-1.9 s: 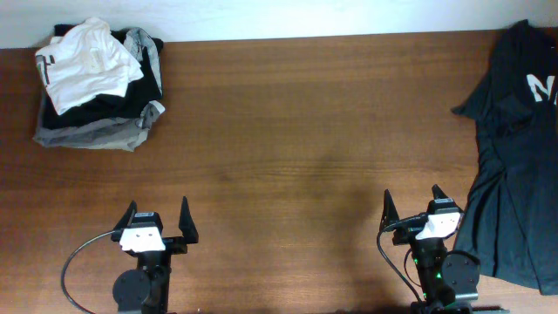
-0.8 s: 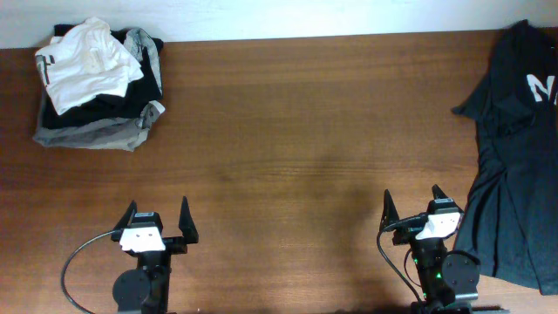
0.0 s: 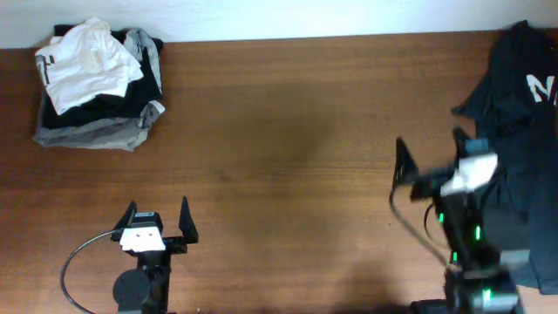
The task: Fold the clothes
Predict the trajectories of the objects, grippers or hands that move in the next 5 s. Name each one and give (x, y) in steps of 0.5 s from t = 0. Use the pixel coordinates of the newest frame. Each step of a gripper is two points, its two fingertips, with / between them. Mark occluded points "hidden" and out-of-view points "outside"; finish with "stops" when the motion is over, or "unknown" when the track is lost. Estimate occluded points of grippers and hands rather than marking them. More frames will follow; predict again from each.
dark green Nike T-shirt: (521, 164) (521, 164) (521, 164) (521, 164) (521, 164) (521, 164) (521, 164) (515, 162) (475, 145) (337, 150) (304, 152)
robot's right gripper: (401, 140)/(455, 130) (472, 81)/(518, 91) (508, 114)/(541, 134) (512, 116)/(525, 128) (518, 118)/(522, 122) (517, 119)/(525, 126) (515, 119)/(525, 127) (518, 125)/(518, 125) (408, 68)/(409, 68) (199, 152)/(199, 152) (269, 104)/(315, 91)

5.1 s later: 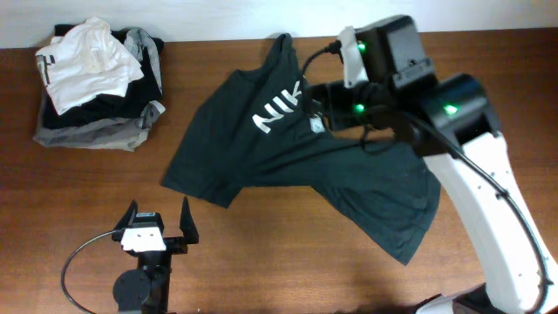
dark green Nike T-shirt: (304, 152) (304, 152) (304, 152) (304, 152) (304, 152) (304, 152) (304, 151) (305, 150) (307, 156) (319, 159) (332, 161)
robot's left gripper: (136, 202)/(183, 199) (164, 150)/(208, 157) (163, 185)/(196, 164) (169, 175)/(169, 175) (170, 174)/(170, 174) (170, 173)/(170, 173) (171, 173)/(171, 173) (173, 172)/(173, 172) (98, 123)/(98, 123) outside (114, 3)/(114, 3)
robot's right gripper: (305, 107)/(351, 98) (370, 122)/(422, 132) (451, 131)/(502, 163) (472, 159)/(516, 192) (412, 169)/(433, 191) (415, 183)/(440, 202) (424, 189)/(432, 195) (437, 182)/(437, 182) (483, 137)/(483, 137) outside (534, 31)/(534, 31)

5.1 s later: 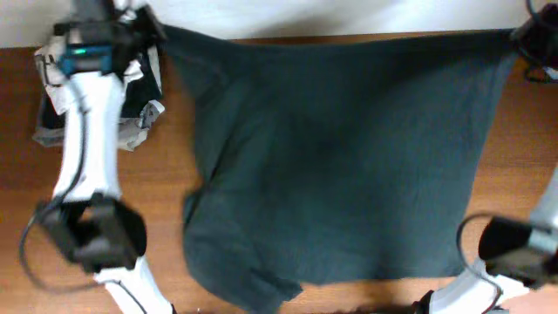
dark green Nike T-shirt: (335, 161) (335, 153) (336, 148) (336, 148) (336, 148) (336, 148) (336, 148) (334, 149) (331, 151) (327, 153) (325, 155)
robot's left gripper: (156, 23)/(156, 23) (188, 56)/(222, 43) (117, 96)/(168, 75) (182, 206)/(223, 186) (211, 249)/(253, 240) (222, 255)/(263, 252) (221, 256)/(258, 254) (241, 253)/(241, 253) (220, 254)/(220, 254) stops
robot's right gripper: (512, 34)/(512, 34) (448, 41)/(477, 67) (492, 77)/(538, 111) (491, 161)/(527, 200) (476, 166)/(509, 202) (475, 166)/(506, 201) (475, 163)/(507, 198) (481, 173)/(507, 210) (466, 201)/(487, 234) (478, 225)/(490, 256) (474, 219)/(485, 239)

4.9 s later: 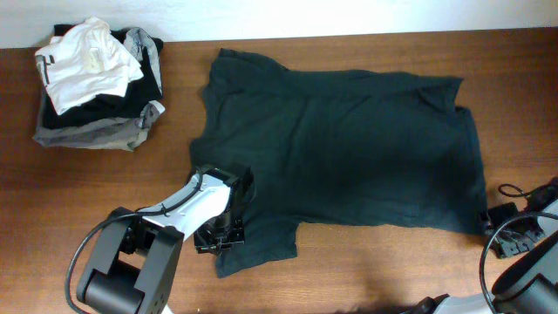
dark green Nike T-shirt: (325, 154) (322, 158) (344, 151) (340, 145) (336, 139) (331, 133) (325, 140) (319, 146) (314, 151) stops
robot's left gripper: (218, 254)/(218, 254) (214, 259)/(214, 259) (214, 182)/(214, 182) (244, 123)/(244, 122) (178, 128)/(214, 119) (228, 166)/(233, 165) (177, 191)/(177, 191) (190, 183)/(230, 165) (225, 197)/(254, 184) (228, 192)/(235, 189) (237, 159)/(237, 159)
robot's right gripper: (479, 224)/(489, 247) (469, 232)/(469, 232) (499, 216)/(499, 216) (474, 150)/(474, 150) (479, 132)/(504, 163) (449, 184)/(449, 185) (462, 197)/(462, 197) (451, 163)/(478, 193) stops

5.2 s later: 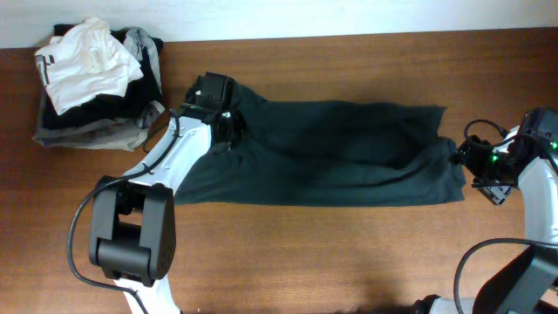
dark green Nike T-shirt: (312, 152) (312, 152) (308, 153) (306, 167) (308, 173) stops
robot's left gripper: (238, 135)/(238, 135) (204, 155)/(229, 150) (217, 171)/(217, 171) (184, 204)/(186, 203) (179, 145)/(210, 131) (188, 98)/(217, 91) (201, 112)/(210, 110) (190, 123)/(210, 120) (186, 124)/(213, 129) (200, 126)/(200, 126) (211, 116)/(212, 116)
robot's right gripper: (450, 158)/(477, 185) (423, 152)/(439, 163) (411, 174)/(418, 177) (427, 194)/(429, 196) (427, 161)/(462, 186) (411, 167)/(446, 189) (411, 169)/(446, 191) (407, 173)/(442, 195) (407, 174)/(442, 195) (407, 165)/(442, 187) (428, 137)/(456, 163)

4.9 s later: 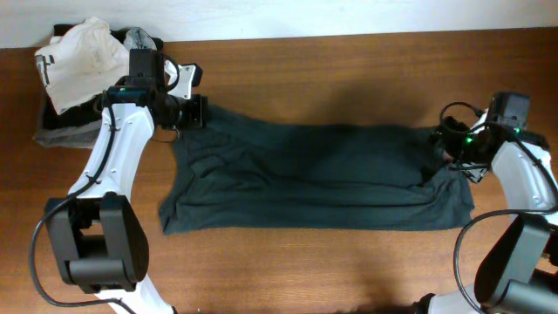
dark green Nike T-shirt: (309, 174) (309, 174) (309, 174) (309, 174) (309, 174) (312, 174) (319, 177) (316, 181) (313, 186) stops
robot's left gripper: (211, 116)/(211, 116) (211, 118)/(213, 118) (211, 118)/(213, 118) (211, 118)/(213, 118) (211, 118)/(213, 118) (217, 103)/(217, 103) (171, 137)/(172, 137) (178, 196)/(179, 196) (170, 193)/(192, 187) (220, 187)/(220, 187) (202, 181)/(208, 179)
robot's right gripper: (428, 137)/(457, 163) (432, 114)/(457, 137) (436, 118)/(448, 131) (442, 122)/(445, 125) (438, 118)/(450, 130) (458, 100)/(458, 100) (473, 108)/(473, 108) (473, 152)/(473, 152) (443, 178)/(464, 193) (411, 172)/(411, 172) (434, 182)/(434, 183)

